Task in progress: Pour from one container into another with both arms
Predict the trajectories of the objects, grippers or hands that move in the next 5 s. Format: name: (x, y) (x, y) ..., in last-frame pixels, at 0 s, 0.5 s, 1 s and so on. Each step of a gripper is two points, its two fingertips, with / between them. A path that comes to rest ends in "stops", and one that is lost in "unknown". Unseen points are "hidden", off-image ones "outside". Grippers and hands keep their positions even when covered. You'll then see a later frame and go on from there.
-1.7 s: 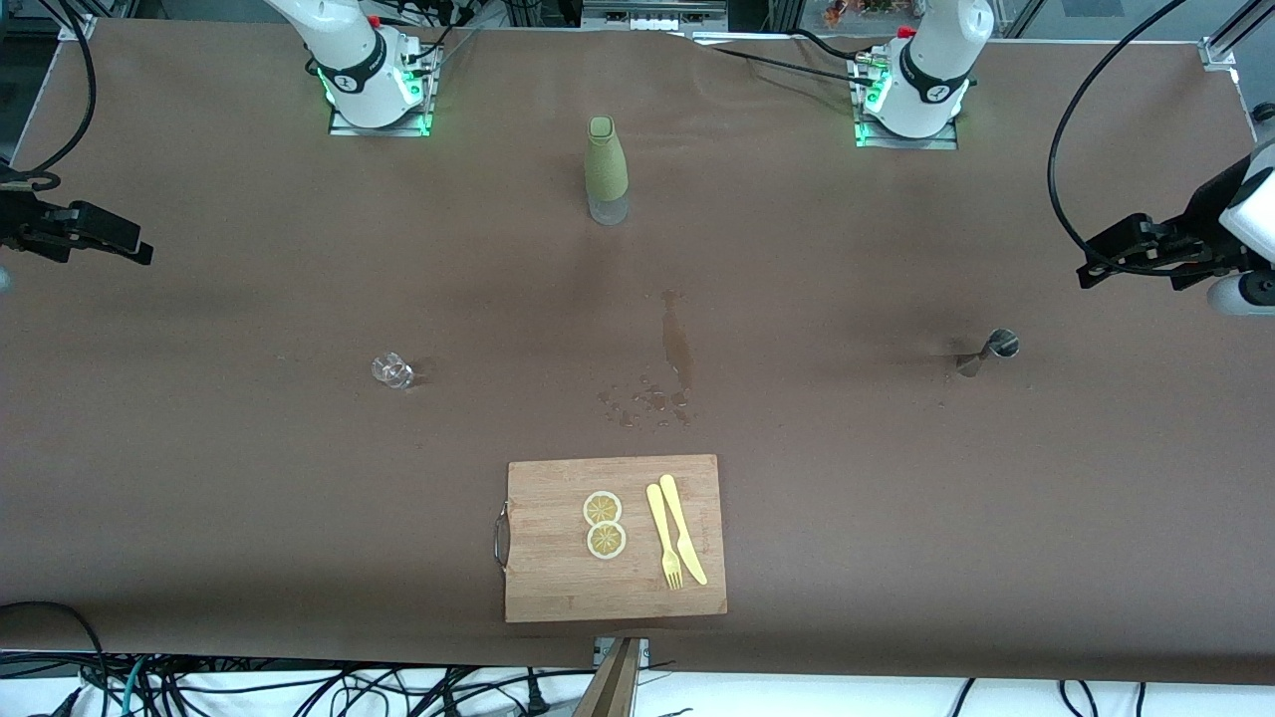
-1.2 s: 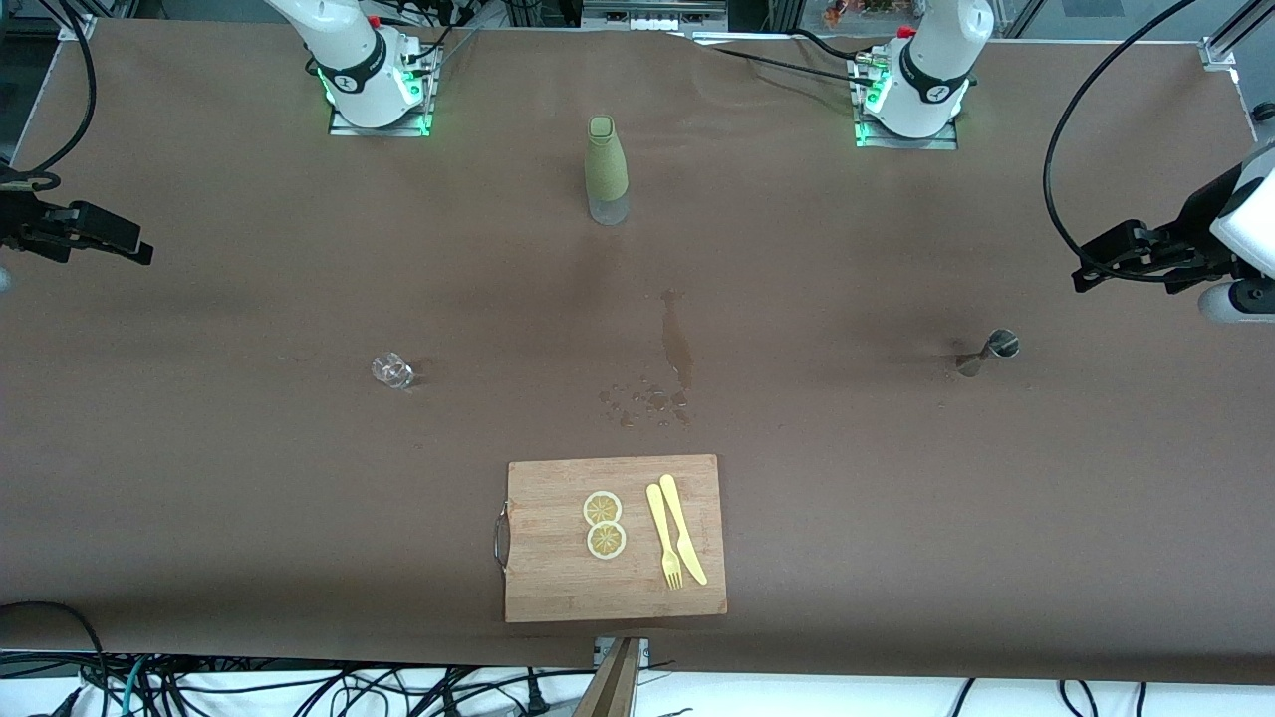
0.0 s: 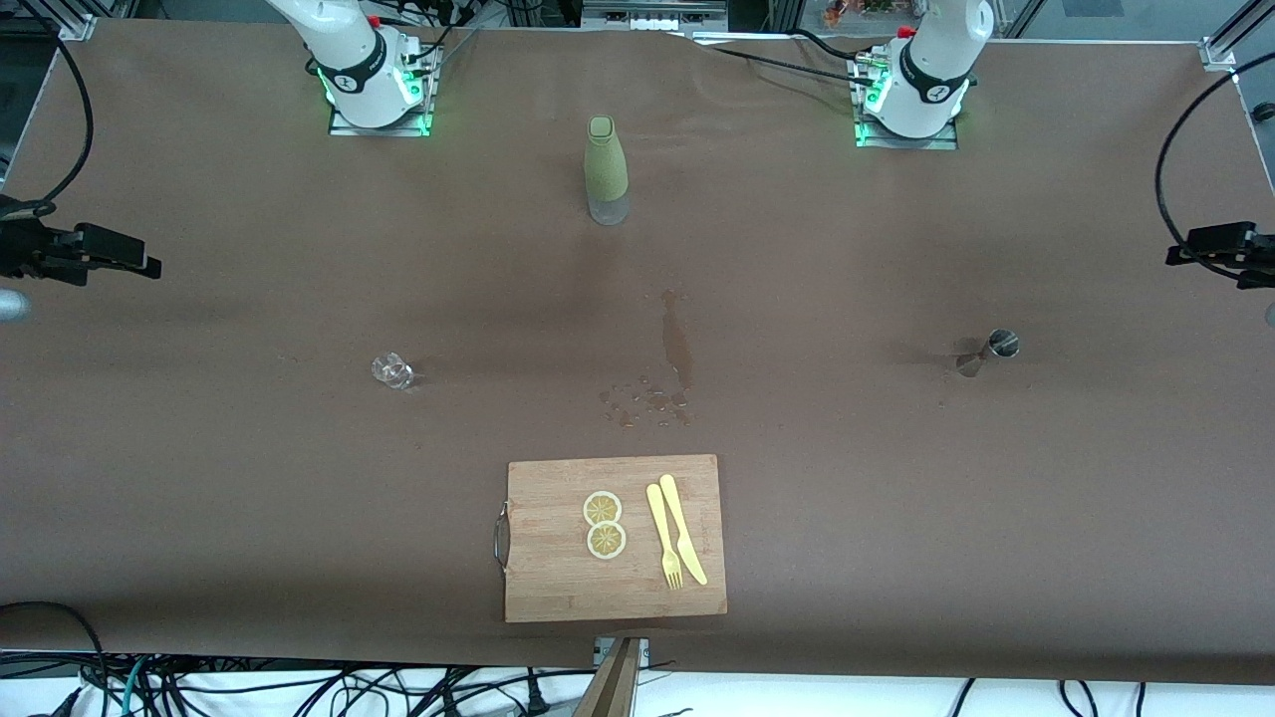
steel jigger: (988, 353) (988, 353) (988, 353) (988, 353) (988, 353) (988, 353) (988, 353) (988, 352) (988, 351) (972, 357) (927, 371)
robot's left gripper: (1172, 257)/(1237, 279) (1173, 266)/(1190, 311) (1116, 293)/(1115, 345) (1063, 316)/(1067, 369) (1018, 327)/(1021, 378) (990, 329)/(989, 379) (982, 329)/(980, 378) (977, 333)/(975, 366) (974, 343)/(974, 354) (975, 352)/(975, 363) (916, 366)/(915, 377)
robot's right gripper: (88, 279)/(156, 271) (129, 321)/(171, 286) (186, 360)/(202, 311) (245, 384)/(250, 330) (300, 395)/(299, 340) (362, 394)/(355, 342) (376, 388)/(369, 338) (390, 406)/(389, 355) (412, 397)/(408, 348) (419, 383)/(416, 356) (420, 371)/(419, 363)

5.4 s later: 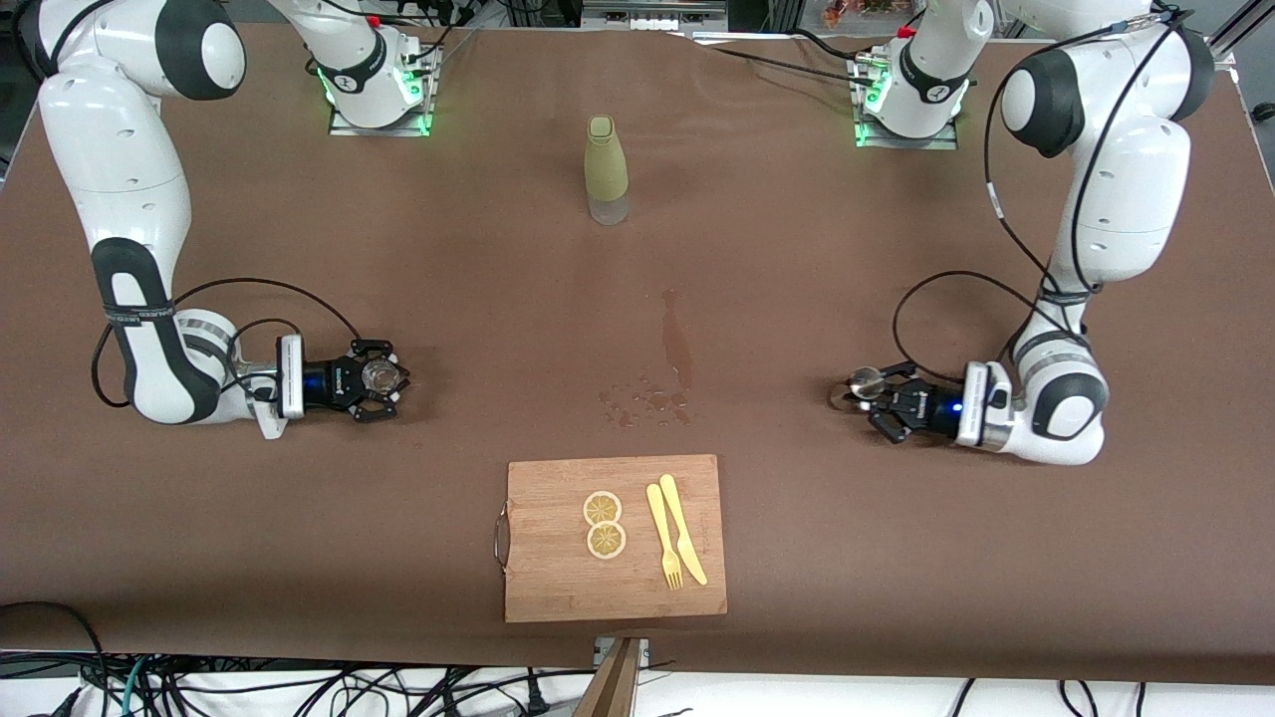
small clear glass cup: (380, 376) (401, 401) (452, 413) (509, 414) (561, 405) (577, 394) (577, 385) (576, 376) stops
steel jigger: (855, 388) (739, 392) (681, 386) (646, 379) (619, 374) (612, 374) (612, 377) stops
robot's left gripper: (842, 384)/(840, 396) (731, 386)/(729, 398) (662, 376)/(660, 389) (636, 368)/(634, 381) (616, 366)/(614, 378) (610, 372)/(608, 385) stops
robot's right gripper: (418, 380)/(418, 372) (442, 401)/(441, 393) (491, 435)/(492, 426) (551, 428)/(553, 419) (584, 417)/(586, 408) (602, 411)/(603, 403) (589, 392)/(589, 383) stops

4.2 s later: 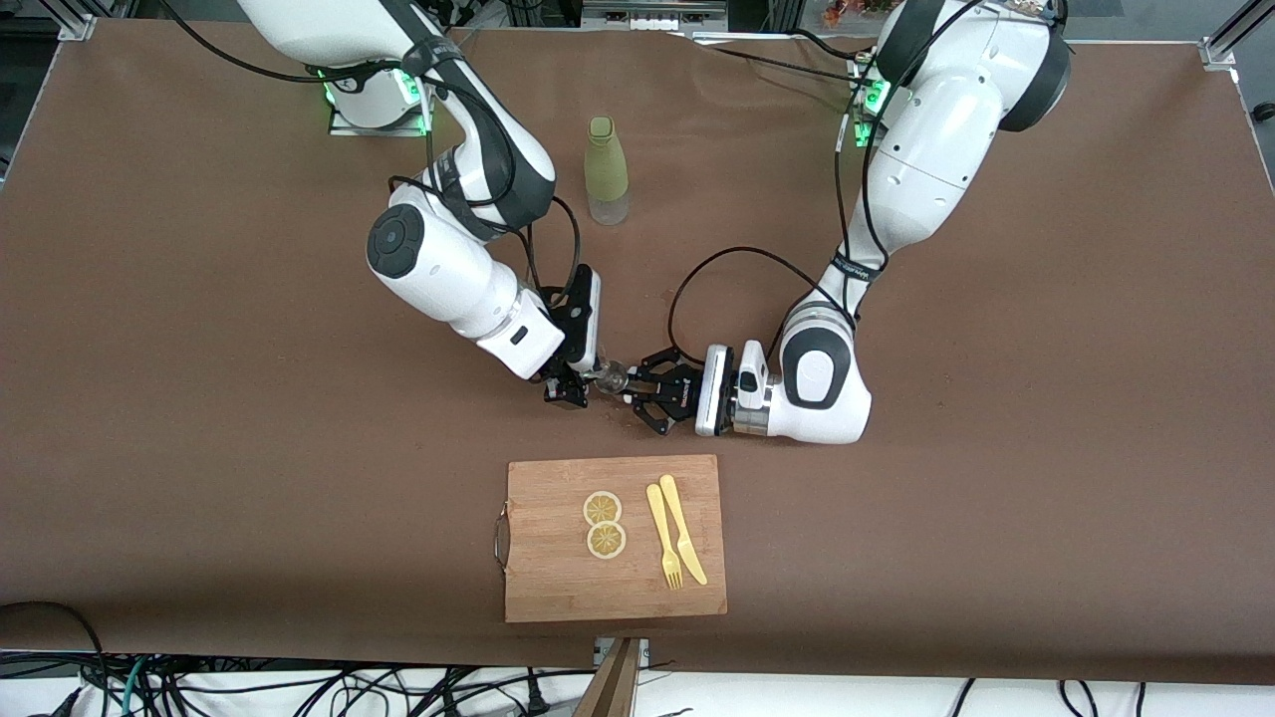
small clear glass cup: (590, 372) (583, 370) (576, 368) (569, 367) (482, 375) (388, 385) (335, 388) stops
steel jigger: (612, 380) (614, 384) (617, 387) (620, 391) (706, 417) (843, 420) (947, 389) (987, 362) stops
robot's left gripper: (610, 376)/(608, 389) (610, 377)/(608, 389) (610, 377)/(608, 390) (620, 386)/(618, 398) (685, 417)/(684, 429) (838, 424)/(838, 437) (947, 389)/(948, 401) (979, 359)/(979, 369) (975, 356)/(975, 367) (977, 353)/(977, 368) (1013, 340)/(1014, 386)
robot's right gripper: (596, 382)/(597, 374) (595, 383)/(596, 375) (594, 384)/(595, 376) (590, 382)/(591, 373) (523, 385)/(524, 376) (414, 391)/(414, 382) (368, 394)/(368, 386) (366, 395)/(367, 387) (364, 404)/(366, 379) (341, 416)/(347, 364) (286, 399)/(291, 346)

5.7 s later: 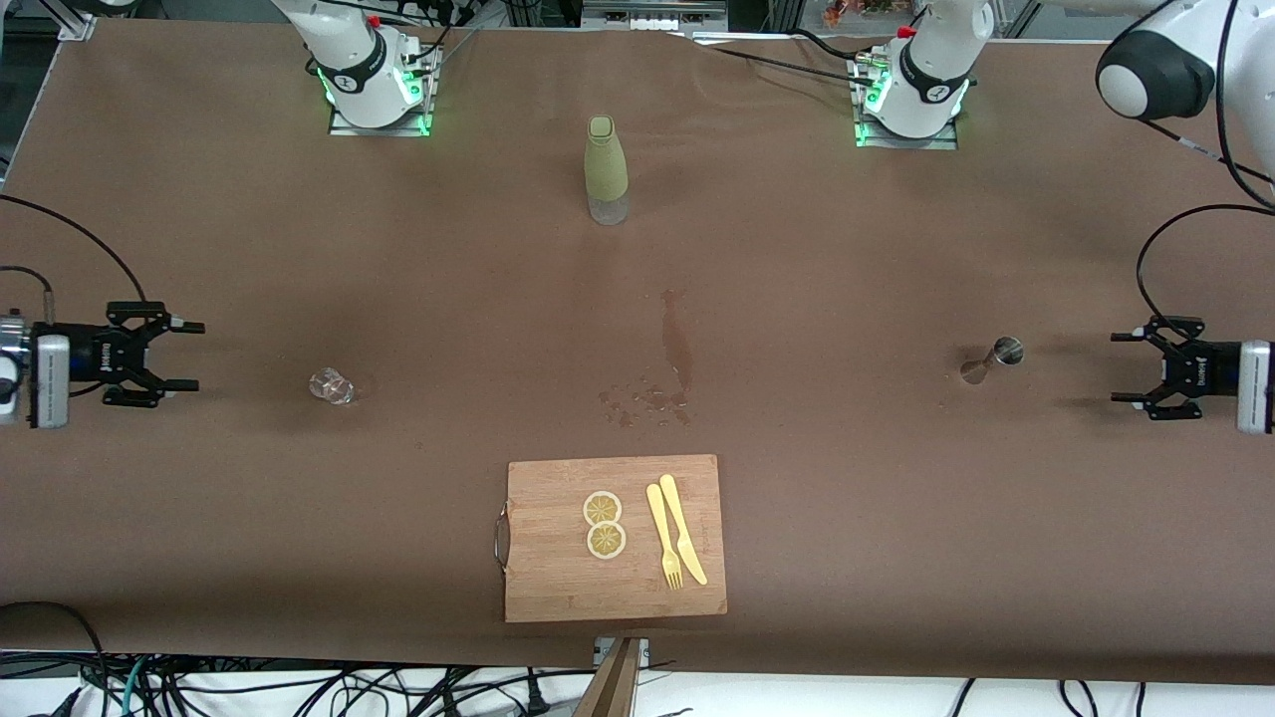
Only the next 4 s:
robot's left gripper: (1110, 340)/(1111, 394) (1108, 346)/(1123, 393) (1125, 344)/(1176, 394) (1195, 349)/outside (1123, 308)/(1209, 309) (1091, 274)/(1172, 276) stops
robot's right gripper: (199, 383)/(205, 330) (156, 357)/(184, 309) (102, 280)/(167, 257) (104, 253)/(177, 254) (64, 251)/(140, 254) stops

